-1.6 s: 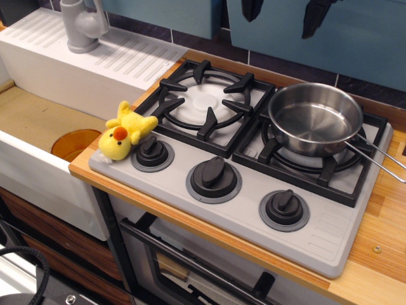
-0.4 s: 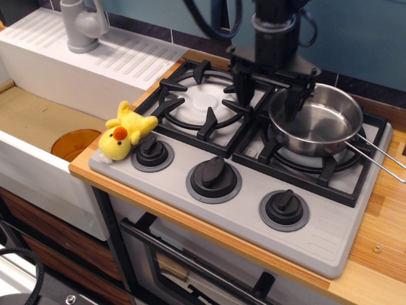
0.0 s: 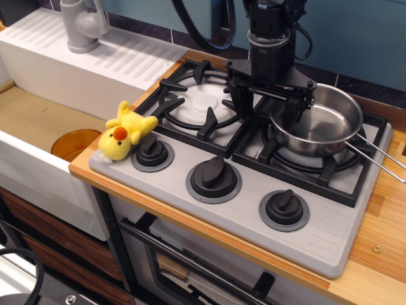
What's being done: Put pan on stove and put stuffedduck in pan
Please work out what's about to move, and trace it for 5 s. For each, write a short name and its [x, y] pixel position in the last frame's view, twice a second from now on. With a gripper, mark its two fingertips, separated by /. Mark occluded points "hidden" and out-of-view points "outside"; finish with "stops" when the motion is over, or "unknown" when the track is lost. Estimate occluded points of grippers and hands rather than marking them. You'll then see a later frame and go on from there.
steel pan: [317, 121] [315, 123] [312, 125] [298, 86] [275, 19] [244, 34] [212, 49] [187, 65] [190, 74] [192, 78] [193, 81]
black robot gripper: [244, 117]/[288, 129] [251, 118]/[281, 127] [258, 119]/[275, 124] [247, 77]/[259, 81] [225, 7]/[237, 11] [198, 25]/[209, 28] [171, 43]/[181, 46] [150, 63]/[160, 65] [145, 56]/[163, 61] [137, 41]/[165, 49] [131, 29]/[166, 39]

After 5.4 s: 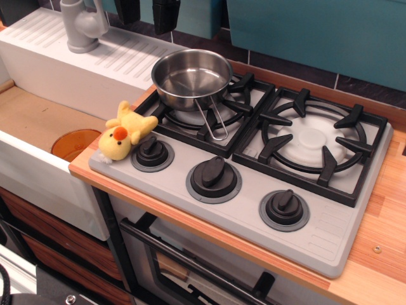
yellow stuffed duck: [125, 132] [125, 132] [125, 132] [125, 132] [123, 131] [120, 129] [114, 128] [114, 103] [119, 30] [149, 18] [170, 57]
black robot gripper: [129, 23]/[163, 33] [125, 35]/[160, 45] [102, 65]/[138, 77] [86, 110]/[122, 125] [88, 127]/[122, 143] [92, 136]/[125, 151] [92, 142]/[119, 156] [91, 115]/[117, 128] [94, 39]/[122, 54] [123, 29]/[151, 44] [138, 32]/[173, 45]

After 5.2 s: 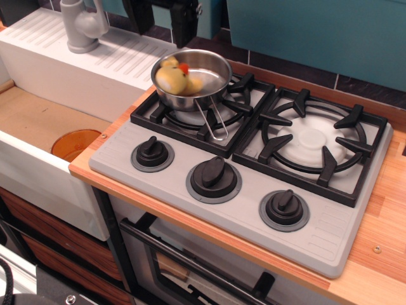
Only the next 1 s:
black robot gripper: [142, 34]/[181, 47] [145, 24]/[186, 37] [147, 26]/[189, 38]

